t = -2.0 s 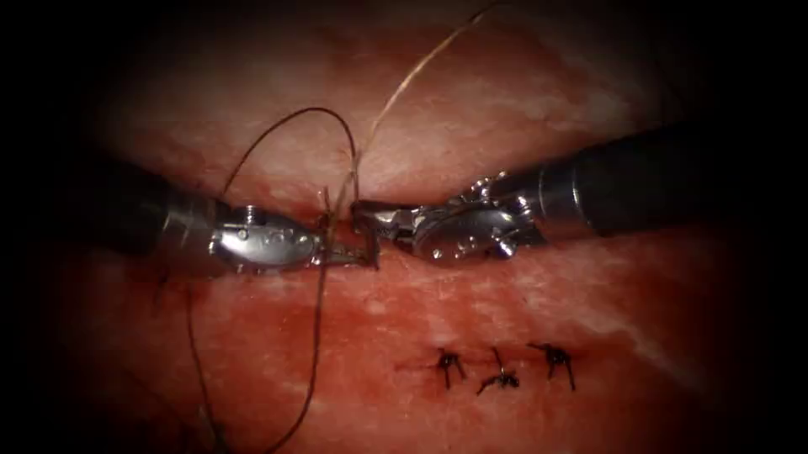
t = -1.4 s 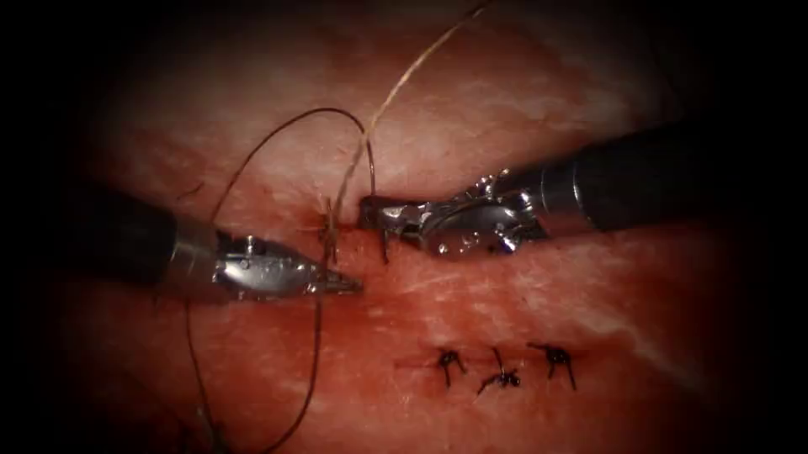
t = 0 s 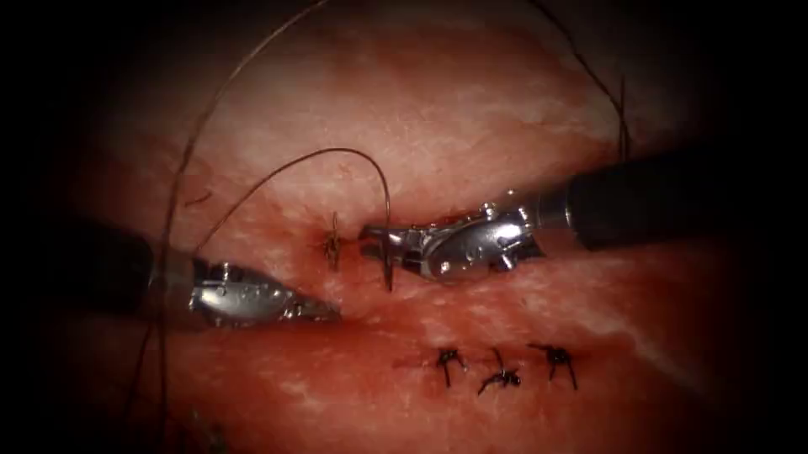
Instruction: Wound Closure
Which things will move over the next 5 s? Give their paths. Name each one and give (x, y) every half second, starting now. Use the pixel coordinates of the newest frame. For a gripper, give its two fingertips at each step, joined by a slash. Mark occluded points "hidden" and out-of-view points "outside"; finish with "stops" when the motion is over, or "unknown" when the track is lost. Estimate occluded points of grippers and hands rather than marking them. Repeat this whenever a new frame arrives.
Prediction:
curved suture needle: (388, 250) (377, 251) (357, 242) (341, 251) (362, 243) (363, 230) (361, 226) (352, 204) (361, 199) (357, 193) (356, 188)
left gripper: (340, 310)/(338, 317) (340, 310)/(338, 317) (340, 313)/(338, 319) (340, 313)/(339, 319) (343, 307)/(342, 314) (350, 293)/(349, 301) (360, 281)/(359, 289) (356, 288)/(355, 295) (372, 269)/(371, 277) stops
right gripper: (362, 230)/(360, 248) (353, 232)/(355, 251) (346, 226)/(346, 247) (338, 230)/(339, 251) (364, 233)/(363, 263) (382, 218)/(375, 275) (377, 180)/(366, 238) (345, 192)/(341, 212) (352, 189)/(351, 207) (349, 178)/(349, 195) (346, 170)/(348, 187)

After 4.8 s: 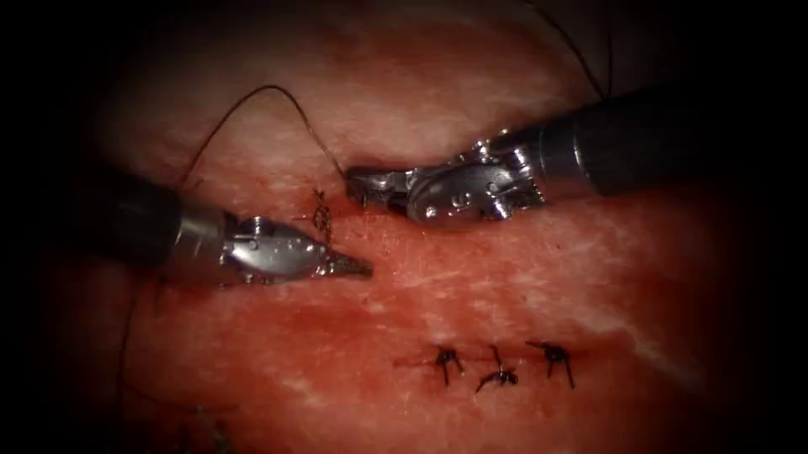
curved suture needle: (356, 189) (356, 185) (359, 180) (362, 172) (364, 160) (369, 150) (368, 140) (365, 137) (364, 139) (364, 141) (356, 160)
left gripper: (372, 266)/(371, 274) (366, 267)/(365, 275) (366, 269)/(365, 276) (366, 271)/(365, 277) (366, 273)/(365, 280) (365, 274)/(364, 282) stops
right gripper: (346, 172)/(347, 189) (347, 166)/(348, 184) (348, 156)/(351, 175) (353, 146)/(355, 164) (353, 133)/(354, 152) (360, 118)/(358, 138) (359, 105)/(357, 125) (356, 98)/(355, 117) (355, 93)/(354, 111) (355, 88)/(354, 105) (339, 105)/(337, 122)

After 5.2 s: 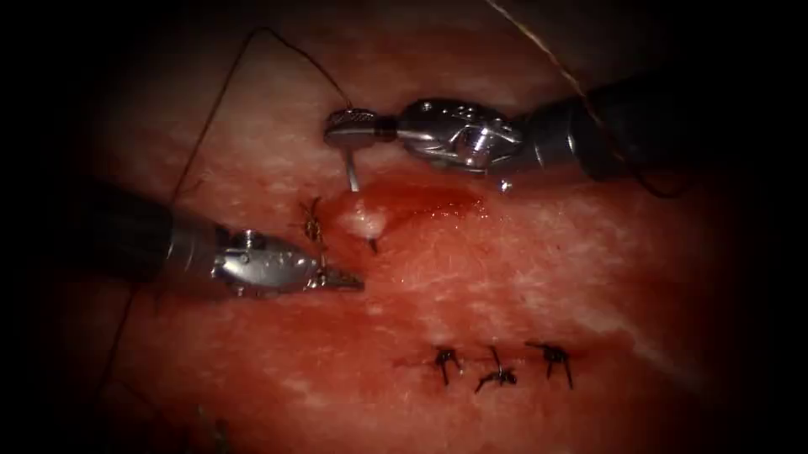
curved suture needle: (351, 173) (356, 188) (361, 204) (364, 213) (362, 212) (355, 214) (370, 249) (375, 241) (356, 183) (363, 202) (364, 211)
left gripper: (364, 281)/(362, 288) (359, 275)/(358, 290) (355, 269)/(355, 293) (360, 248)/(361, 296) (379, 232)/(380, 282) (397, 247)/(399, 266) (404, 287)/(405, 307) (408, 286)/(408, 310) (393, 232)/(393, 258) (401, 256)/(402, 281) (405, 267)/(406, 291)
right gripper: (328, 119)/(326, 135) (365, 133)/(359, 158) (401, 148)/(393, 181) (422, 157)/(412, 194) (417, 163)/(407, 199) (417, 164)/(407, 200) (416, 167)/(407, 203) (428, 158)/(417, 190) (429, 152)/(418, 177) (387, 184)/(383, 201) (363, 196)/(361, 209)

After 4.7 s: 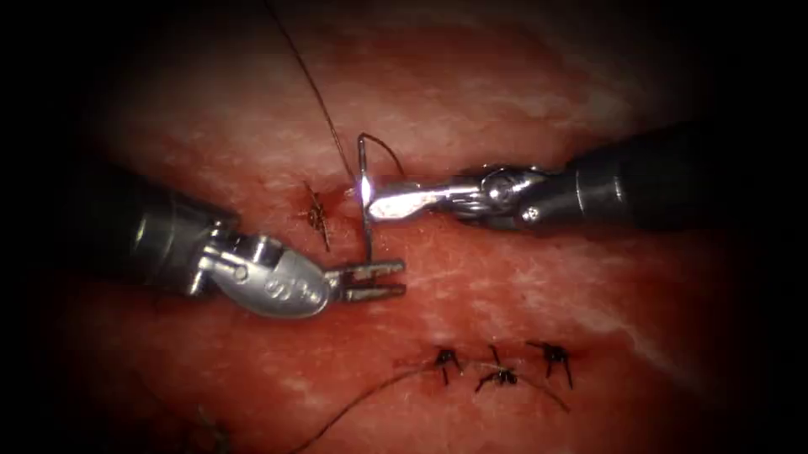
curved suture needle: (366, 209) (363, 211) (359, 213) (363, 214) (385, 212) (395, 208) (396, 203) (395, 202) (392, 200) (384, 197) (374, 193)
left gripper: (404, 266)/(405, 290) (406, 268)/(407, 292) (408, 270)/(408, 294) (403, 263)/(405, 302) (374, 224)/(384, 334) (368, 218)/(375, 300) (378, 228)/(377, 235) (378, 220)/(376, 226) (376, 220)/(374, 226) (374, 222)/(371, 228) (367, 224)/(364, 230)
right gripper: (370, 197)/(369, 211) (358, 196)/(356, 208) (346, 195)/(343, 206) (344, 193)/(342, 203) (367, 181)/(365, 192) (378, 165)/(376, 178) (380, 148)/(379, 164) (380, 145)/(378, 161) (378, 144)/(375, 160) (369, 143)/(367, 158) (358, 141)/(357, 158)

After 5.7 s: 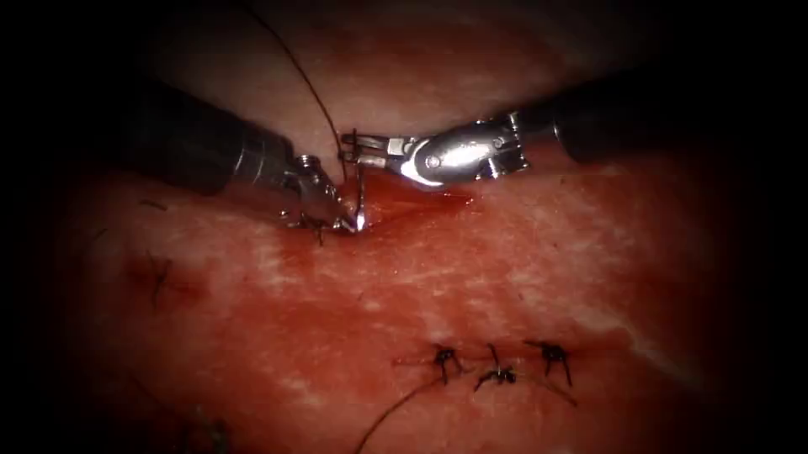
curved suture needle: (360, 187) (364, 185) (369, 183) (365, 181) (358, 179) (360, 180) (361, 181) (358, 187) (356, 192) (356, 200) (350, 215)
left gripper: (359, 227)/(355, 232) (370, 257)/(367, 263) (379, 282)/(375, 289) (379, 285)/(377, 291) (375, 282)/(373, 289) (372, 281)/(369, 287) (368, 280)/(365, 287) (364, 282)/(362, 288) (364, 287)/(362, 293) (360, 290)/(357, 296) (354, 295)/(351, 301)
right gripper: (342, 139)/(342, 156) (347, 140)/(346, 158) (353, 140)/(352, 159) (350, 142)/(350, 159) (344, 139)/(341, 154) (345, 134)/(342, 148) (345, 132)/(343, 145) (340, 140)/(339, 154) (338, 140)/(337, 154) (335, 147)/(334, 162) (327, 164)/(325, 179)

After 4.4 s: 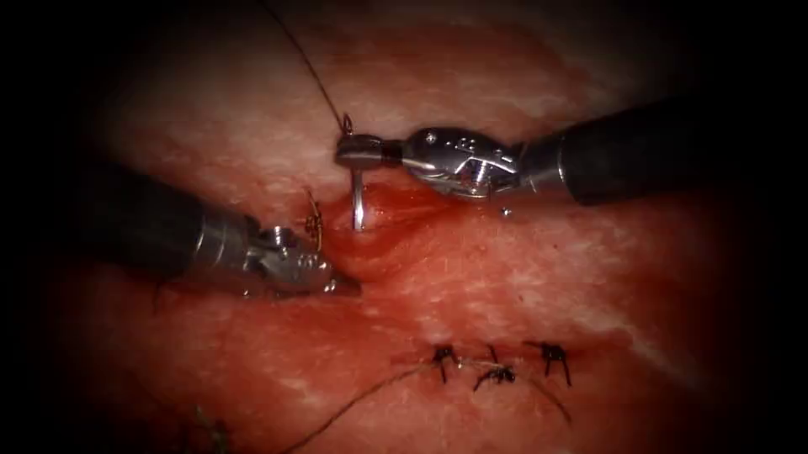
curved suture needle: (357, 197) (350, 213) (351, 223) (352, 232) (350, 241) (350, 247) (354, 250) (356, 254) (357, 256) (358, 260) (347, 280)
left gripper: (361, 289)/(359, 295) (355, 294)/(352, 300) (348, 298)/(345, 304) (342, 302)/(339, 308) (338, 304)/(335, 310) (337, 303)/(333, 310) (335, 303)/(331, 309) (334, 304)/(330, 310) stops
right gripper: (337, 144)/(336, 159) (327, 161)/(324, 177) (329, 172)/(325, 189) (330, 182)/(326, 202) (327, 191)/(321, 213) (327, 195)/(320, 218) (333, 197)/(327, 218) (335, 200)/(329, 220) (336, 202)/(330, 222) (338, 205)/(332, 224) (335, 237)/(331, 252)

